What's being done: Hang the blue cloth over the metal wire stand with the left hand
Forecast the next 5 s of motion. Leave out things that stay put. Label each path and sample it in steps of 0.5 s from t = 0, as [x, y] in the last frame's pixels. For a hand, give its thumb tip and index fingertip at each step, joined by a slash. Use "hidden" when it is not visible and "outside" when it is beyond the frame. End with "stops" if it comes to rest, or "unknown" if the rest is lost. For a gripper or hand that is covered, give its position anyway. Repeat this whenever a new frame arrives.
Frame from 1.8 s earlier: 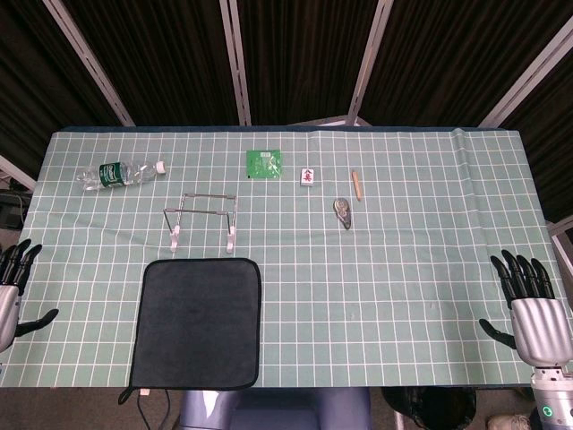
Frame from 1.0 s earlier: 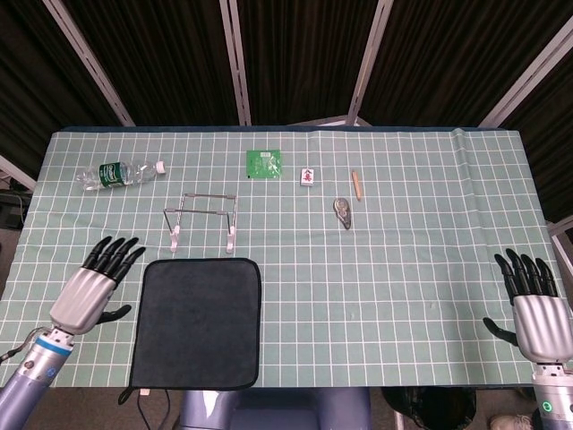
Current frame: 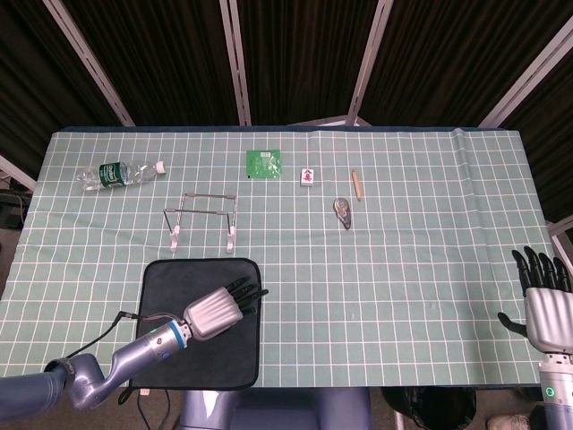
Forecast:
blue and dark grey cloth: [198, 323] [198, 323] [198, 323] [198, 323] [197, 323] [195, 323] [190, 323] [182, 323] [174, 323] [170, 324] [167, 324]
left robot hand: [242, 316]/[256, 310] [255, 318]/[269, 314] [258, 320]/[271, 316] [257, 319]/[269, 315] [254, 318]/[265, 314] [249, 317]/[259, 314] [232, 316]/[240, 312] [203, 316]/[211, 312] [177, 318]/[184, 313] [157, 319]/[163, 313] [147, 319]/[153, 313]
right robot hand: [499, 314]/[513, 251] [500, 314]/[516, 250] [500, 314]/[517, 250] [501, 314]/[518, 250] [501, 314]/[518, 250] [501, 315]/[517, 251] [499, 316]/[514, 252] [497, 317]/[512, 253] [495, 318]/[508, 255] [492, 319]/[504, 256] [490, 320]/[501, 257]

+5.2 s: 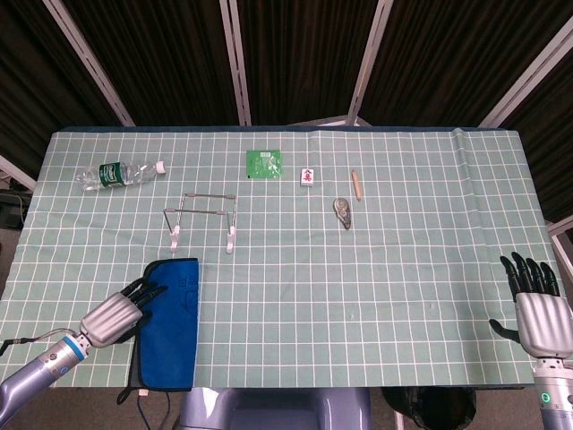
left robot hand: [146, 320]/[151, 314] [142, 322]/[152, 308] [123, 340]/[157, 291] [127, 372]/[153, 341] [135, 383]/[153, 361] [144, 379]/[159, 363] [145, 379]/[158, 363] [139, 382]/[151, 367] [127, 382]/[163, 337] [138, 326]/[166, 274] [170, 282]/[188, 243]

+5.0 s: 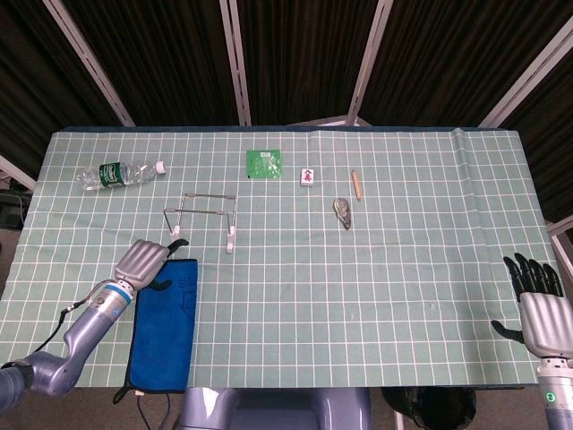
blue and dark grey cloth: [164, 327] [164, 327] [164, 327] [164, 327] [164, 328] [164, 329] [168, 316] [177, 273] [182, 230] [193, 209] [198, 209]
left robot hand: [170, 282]/[188, 243] [179, 275]/[192, 251] [184, 275]/[195, 257] [187, 276]/[194, 262] [185, 277]/[190, 267] [185, 278]/[189, 269] [178, 269]/[184, 259] [171, 236]/[176, 223] [184, 198]/[191, 185] [203, 180]/[211, 166] [209, 168]/[216, 155]
right robot hand: [492, 322]/[504, 257] [491, 321]/[503, 258] [492, 321]/[504, 257] [492, 321]/[504, 258] [492, 322]/[503, 258] [492, 322]/[504, 258] [492, 322]/[505, 258] [494, 320]/[508, 256] [499, 319]/[516, 255] [503, 318]/[520, 255] [505, 318]/[522, 255]

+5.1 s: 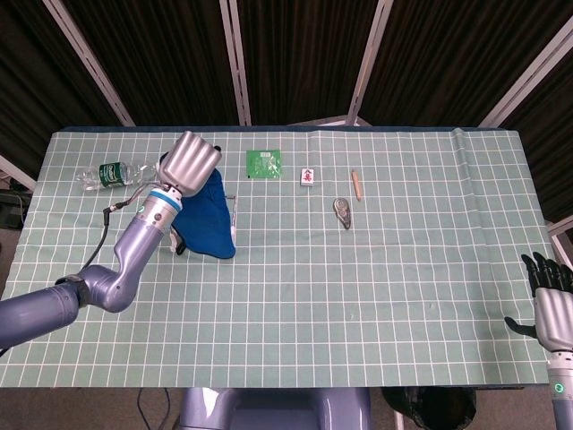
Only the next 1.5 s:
blue and dark grey cloth: [199, 209] [202, 214] [202, 219] [202, 225]
left robot hand: [210, 166]/[218, 153] [214, 172]/[221, 158] [203, 189]/[210, 157] [182, 212]/[189, 153]

